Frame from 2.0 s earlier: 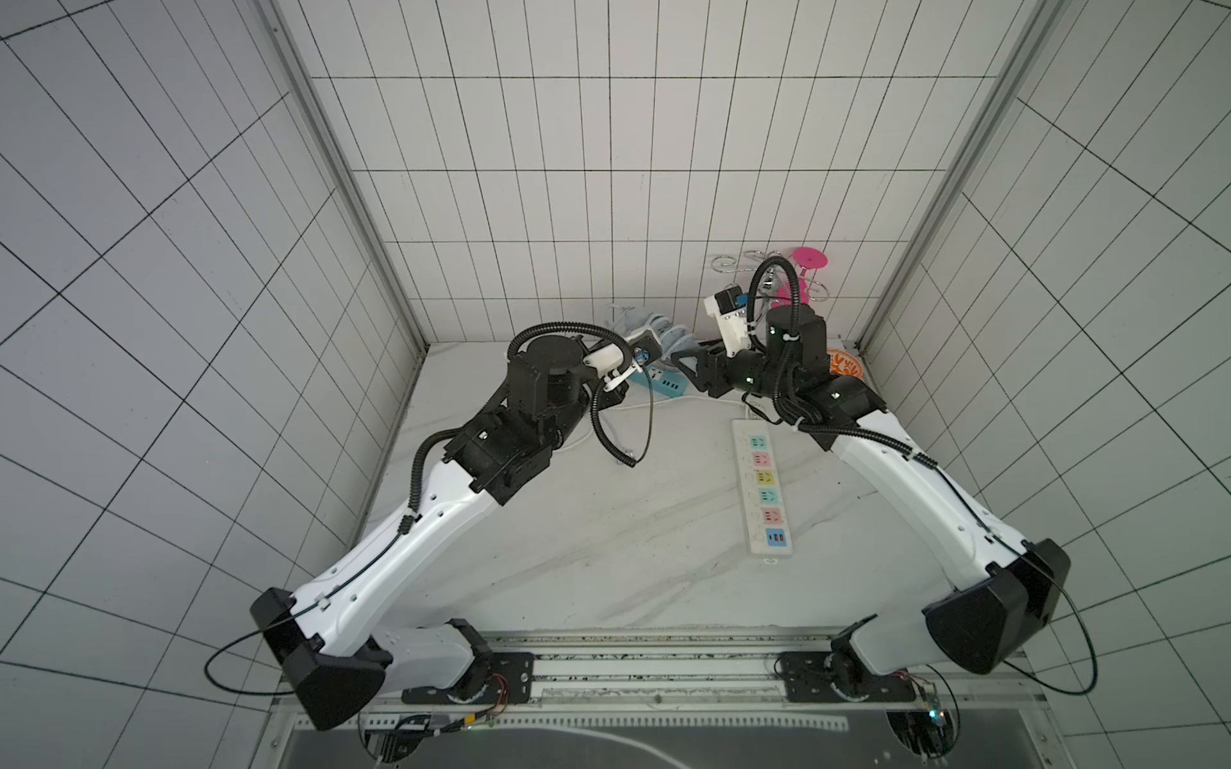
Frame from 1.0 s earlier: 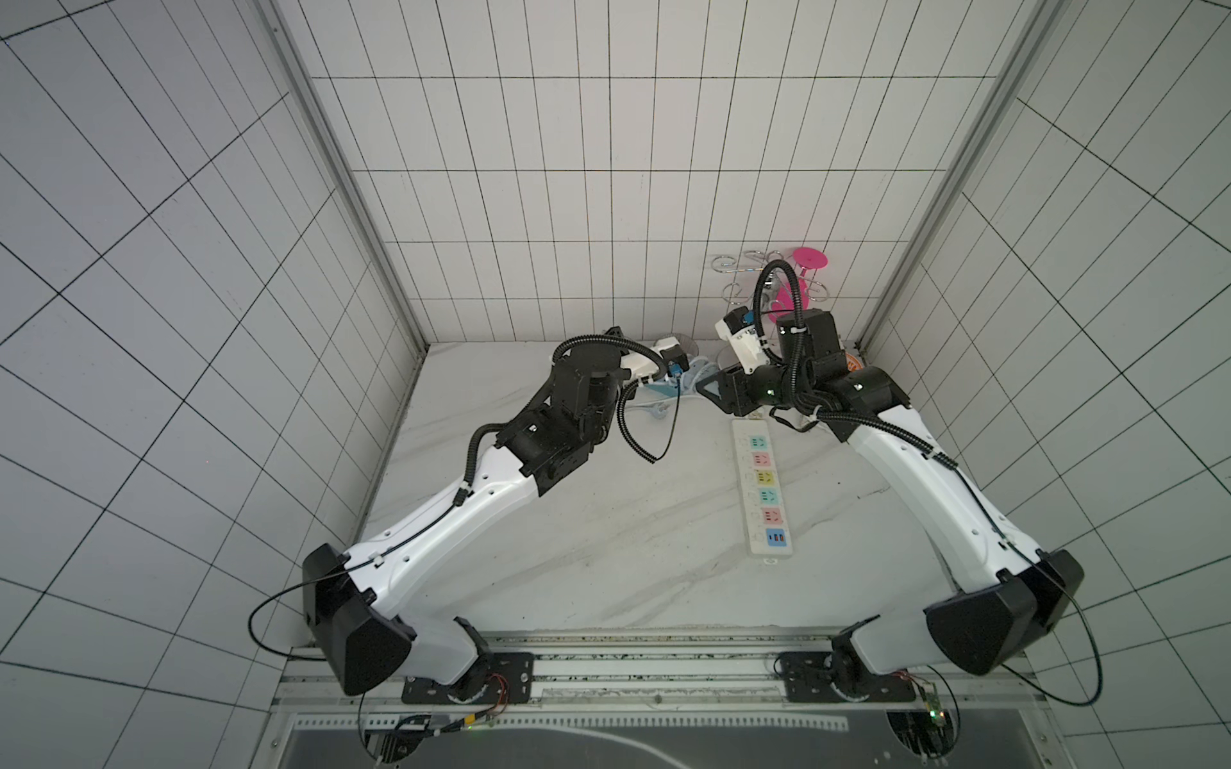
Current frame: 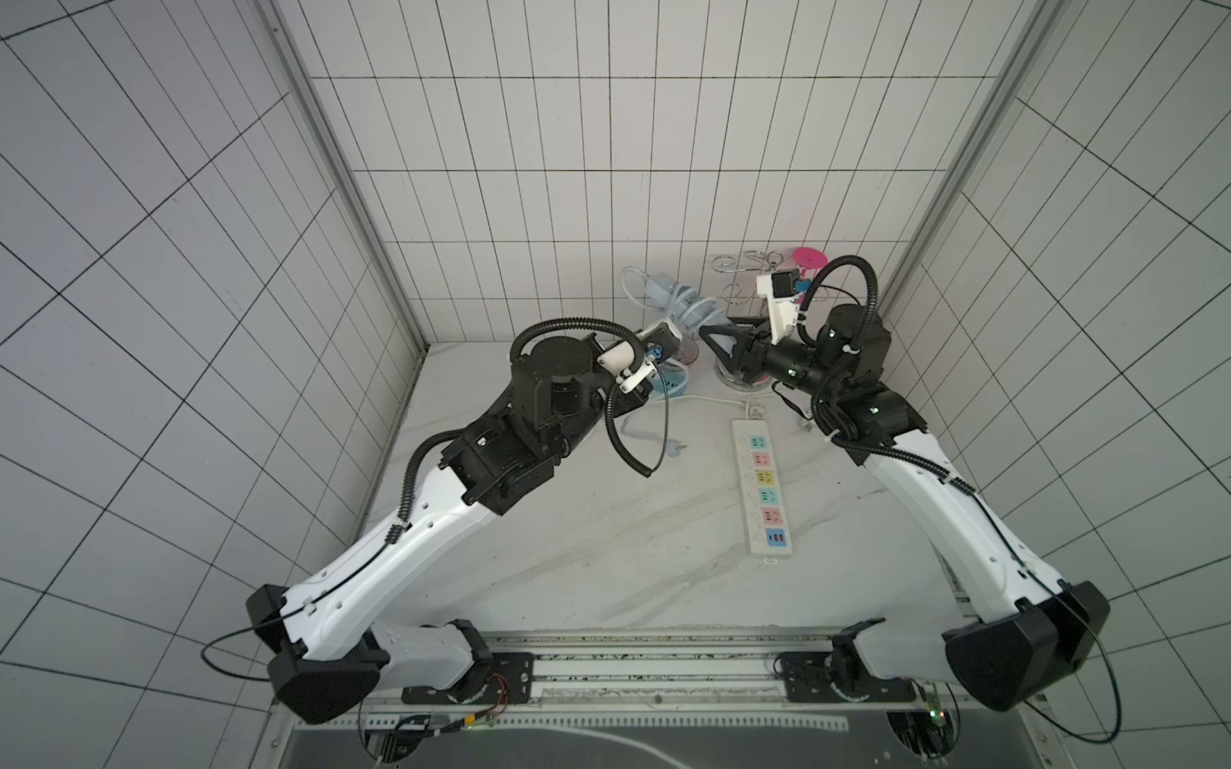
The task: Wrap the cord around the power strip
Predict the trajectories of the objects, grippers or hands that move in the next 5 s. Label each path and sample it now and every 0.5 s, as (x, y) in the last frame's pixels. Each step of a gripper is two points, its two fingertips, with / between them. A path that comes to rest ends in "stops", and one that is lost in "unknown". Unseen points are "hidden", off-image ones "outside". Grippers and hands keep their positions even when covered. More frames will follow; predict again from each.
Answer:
pale blue power strip with cord: (689, 311) (711, 301) (724, 285) (735, 265) (744, 258) (750, 258) (754, 258) (762, 250) (776, 228) (734, 236) (654, 445)
robot's left gripper: (643, 338)/(644, 340) (678, 360)/(683, 367) (682, 381)/(696, 400) (655, 405)/(675, 435) (635, 432)/(653, 460) (637, 448)/(652, 472) (623, 457)/(638, 482) (641, 475)/(642, 476) (634, 446)/(635, 448) (657, 406)/(658, 407) (547, 341)/(549, 342)
robot's right gripper: (705, 327)/(718, 320) (737, 299)/(745, 289) (750, 298)/(754, 286) (768, 271)/(769, 257) (782, 265)/(782, 250) (786, 266)/(787, 250) (793, 266)/(794, 251) (802, 269)/(802, 252) (828, 249)/(817, 227) (786, 234)/(754, 216) (704, 442)/(674, 413)

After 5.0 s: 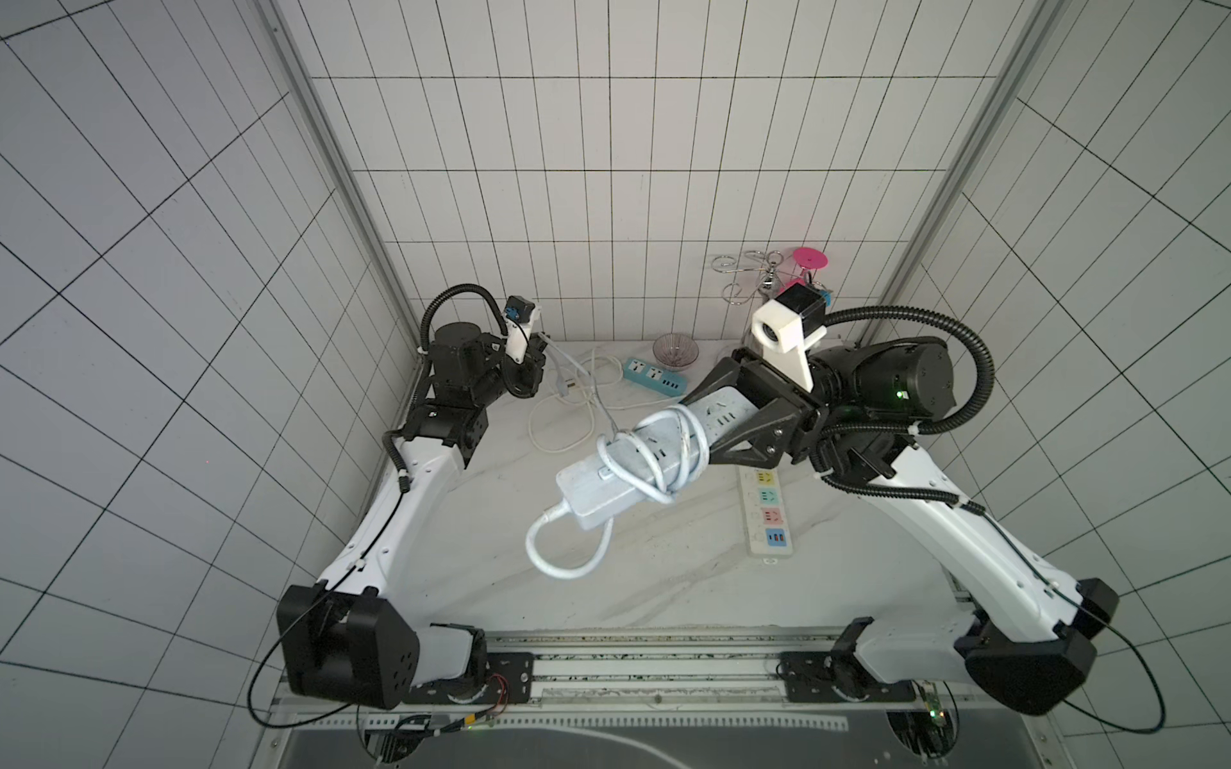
pale blue power strip with cord: (648, 459) (573, 513) (596, 483) (649, 356) (665, 273) (689, 266) (662, 360) (674, 445) (655, 448) (625, 429) (631, 400)
robot's left gripper: (544, 338)/(546, 339) (497, 304)/(499, 304) (493, 305)/(496, 306) (546, 340)/(548, 342) (618, 390)/(620, 392) (640, 375)/(642, 376) (629, 361)/(631, 363) (603, 363)/(604, 365) (598, 344)/(600, 346) (592, 345)/(593, 346) (599, 357)/(600, 359)
robot's right gripper: (703, 452)/(672, 422) (595, 506)/(590, 491) (615, 471)/(620, 459) (662, 348)/(672, 344) (690, 271)/(692, 273) (744, 249)/(728, 243) (689, 366)/(665, 350) (726, 449)/(704, 424) (693, 449)/(676, 434) (644, 419)/(636, 419) (644, 386)/(639, 392)

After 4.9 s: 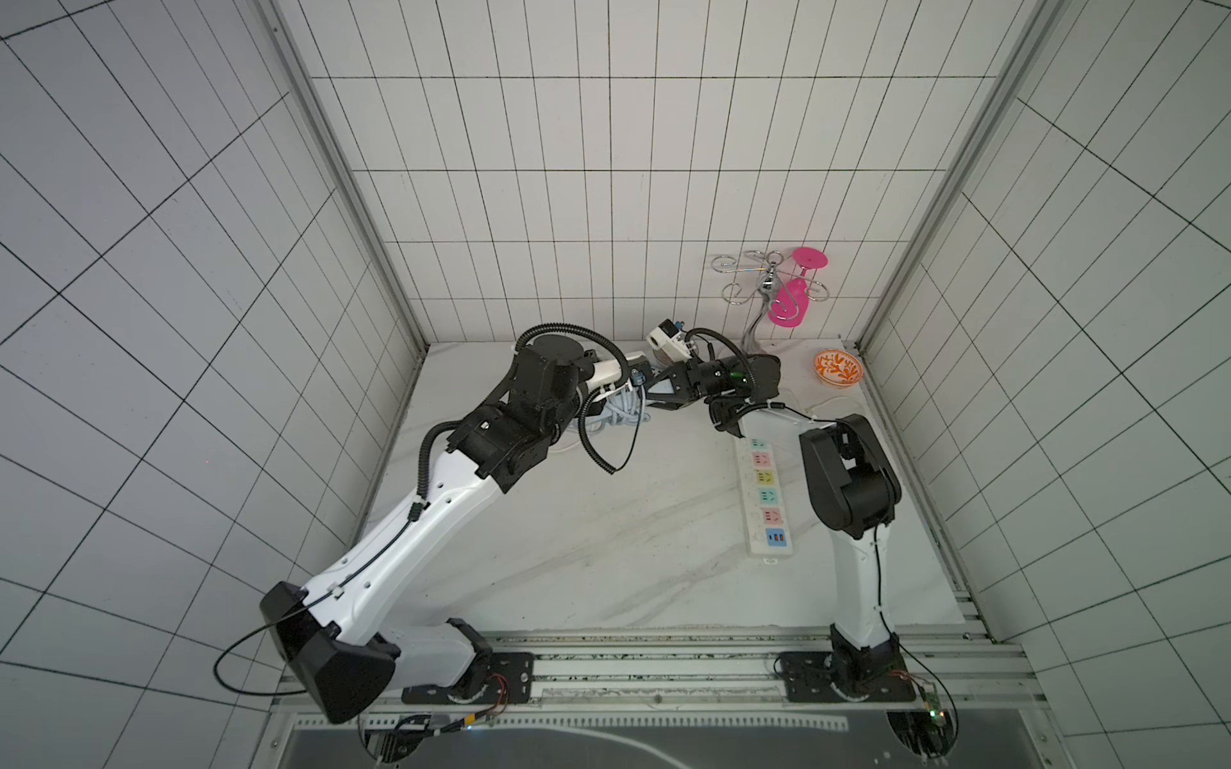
pale blue power strip with cord: (625, 406) (654, 377) (677, 348) (676, 342) (674, 336) (677, 326) (698, 301) (711, 295) (715, 303) (720, 290) (726, 283)
robot's left gripper: (593, 356)/(594, 358) (622, 364)/(622, 366) (646, 338)/(647, 339) (629, 309)/(631, 312) (629, 300)/(632, 302) (653, 325)/(655, 326) (670, 343)/(680, 349) (670, 366)/(684, 376) (668, 386)/(681, 394) (649, 390)/(670, 402) (661, 412)/(662, 413)
robot's right gripper: (640, 393)/(635, 399) (662, 364)/(657, 370) (688, 342)/(681, 347) (686, 322)/(691, 317) (682, 348)/(694, 339) (692, 314)/(708, 309) (723, 301)/(737, 300) (728, 292)/(739, 289) (736, 296)/(745, 291) (747, 286)/(752, 280) (759, 275)/(760, 269)

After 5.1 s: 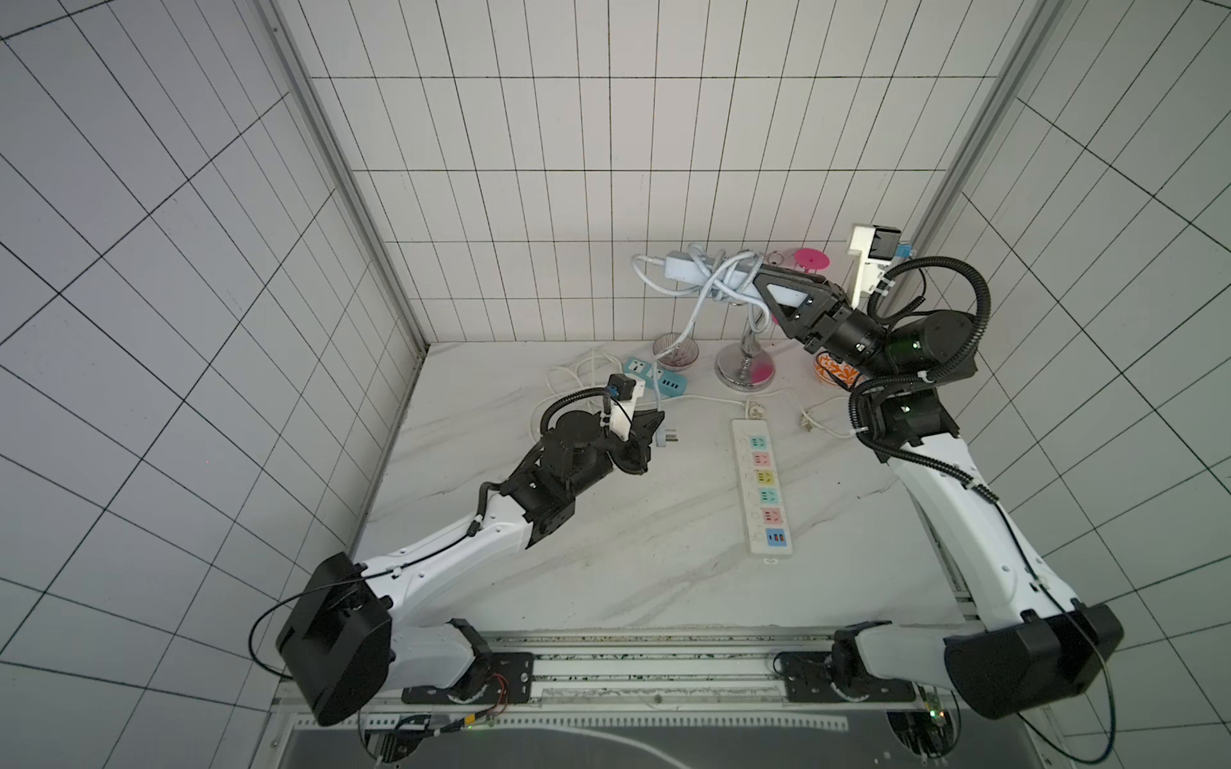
pale blue power strip with cord: (727, 283) (733, 274) (702, 316) (648, 445) (627, 473) (616, 444) (647, 342) (665, 288) (682, 304) (690, 316) (689, 318)
robot's left gripper: (661, 414)/(662, 415) (661, 407)/(662, 408) (686, 401)/(687, 402) (604, 328)/(605, 330) (541, 288)/(543, 289) (576, 318)/(577, 319) (605, 357)/(606, 358) (669, 416)/(670, 417) (625, 389)/(635, 401) (638, 388)/(649, 406) (639, 386)/(649, 407)
robot's right gripper: (760, 275)/(761, 268) (776, 268)/(766, 259) (747, 277)/(717, 265) (685, 439)/(654, 418) (634, 464)/(626, 447) (618, 447)/(627, 435) (664, 333)/(676, 330) (701, 248)/(701, 248) (721, 290)/(712, 282) (727, 308)/(716, 296) (726, 310)/(715, 298)

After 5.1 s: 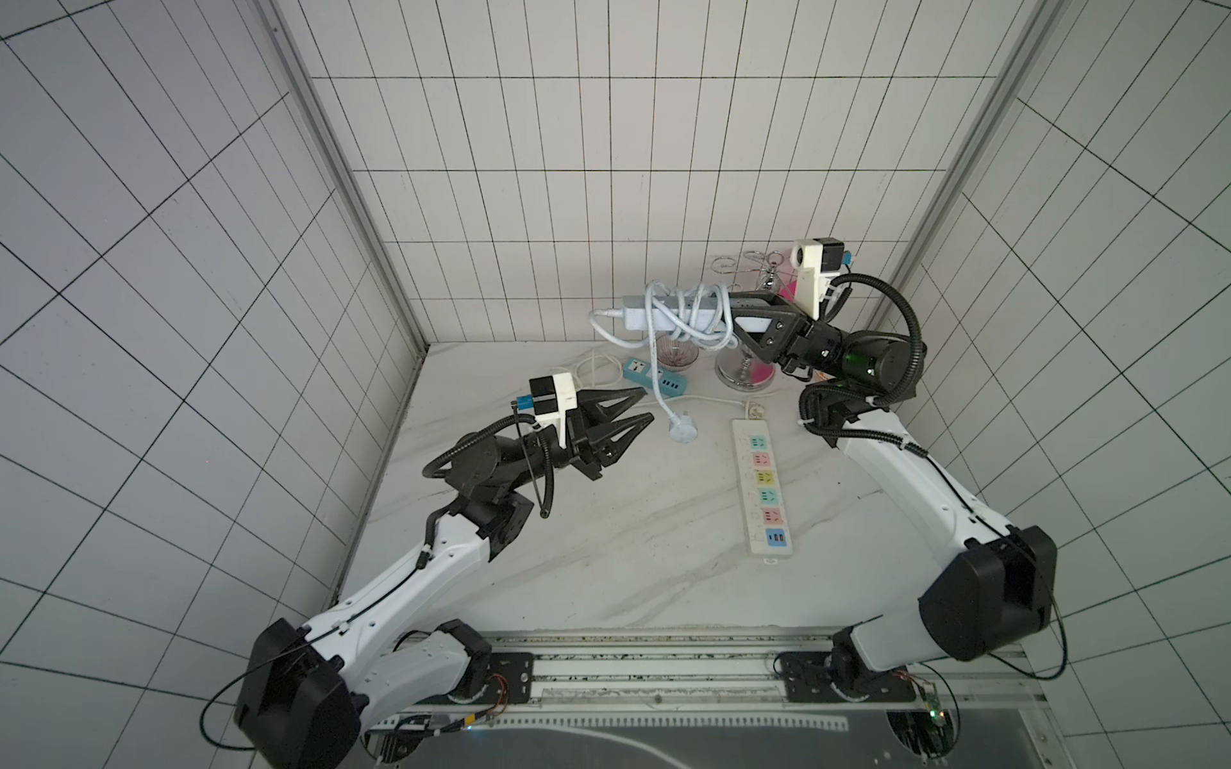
pale blue power strip with cord: (689, 319) (684, 330) (683, 339) (681, 342) (680, 348) (677, 388) (662, 429) (663, 450) (675, 452) (704, 425) (694, 424)
robot's left gripper: (642, 392)/(650, 414) (655, 401)/(661, 422) (658, 404)/(663, 426) (645, 412)/(652, 438) (653, 419)/(657, 437) (658, 418)/(659, 420) (634, 415)/(635, 417) (615, 410)/(624, 420) (587, 397)/(598, 405) (535, 370)/(550, 373) (530, 368)/(545, 370)
robot's right gripper: (725, 310)/(715, 298) (722, 319)/(710, 306) (721, 331)/(708, 316) (718, 331)/(707, 317) (717, 332)/(705, 319) (713, 382)/(699, 364) (683, 443)/(679, 427) (680, 466)/(679, 453) (692, 454)/(694, 447) (706, 435)/(717, 429) (700, 433)/(716, 422)

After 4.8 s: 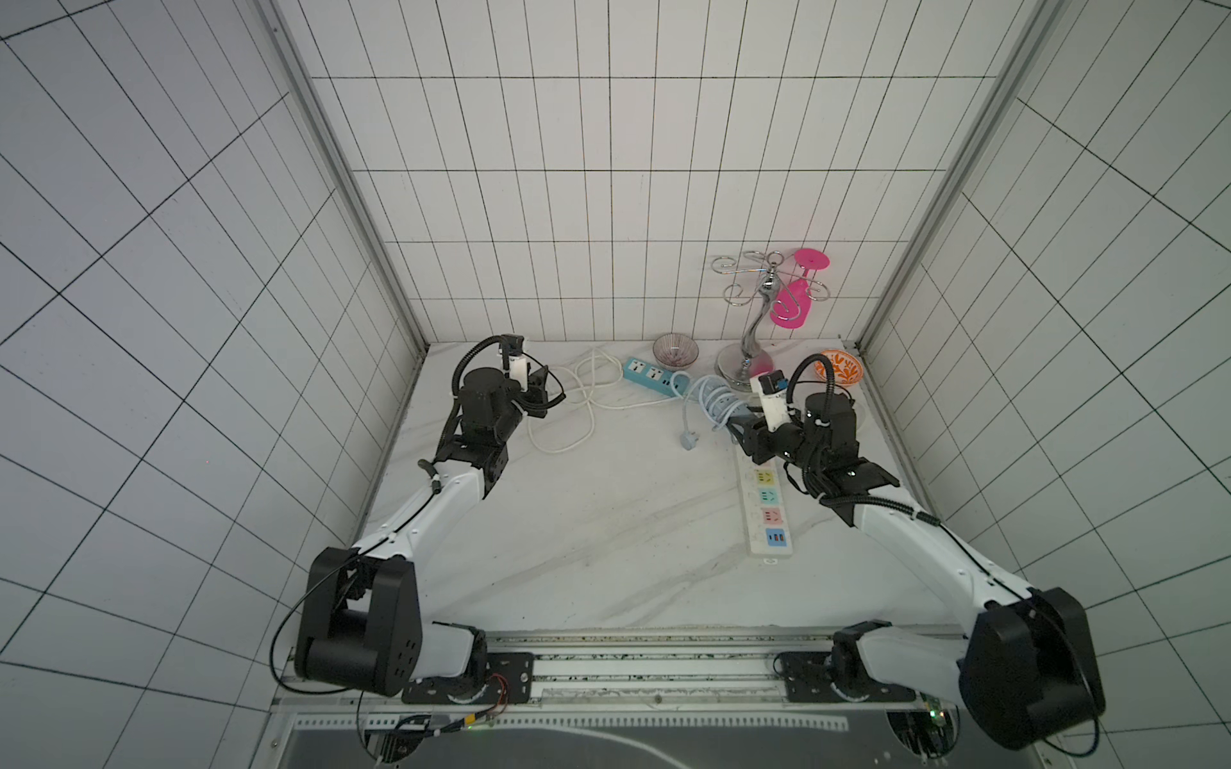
pale blue power strip with cord: (723, 406) (664, 449) (631, 488) (644, 465) (656, 446) (692, 429) (721, 433) (669, 490) (637, 484) (627, 497) (623, 502)
robot's left gripper: (531, 367)/(546, 369) (524, 363)/(540, 366) (518, 361)/(535, 363) (517, 361)/(534, 363) (516, 366)/(534, 367) (516, 366)/(534, 368) (515, 367)/(533, 369) (497, 375)/(516, 374) (495, 381)/(514, 380) stops
robot's right gripper: (724, 421)/(740, 413) (663, 475)/(676, 459) (644, 505)/(655, 487) (654, 484)/(666, 466) (657, 468)/(672, 453) (692, 453)/(710, 439) (722, 461)/(737, 447) (673, 517)/(679, 501) (649, 506)/(662, 489) (639, 524)/(650, 506) (632, 525)/(643, 507)

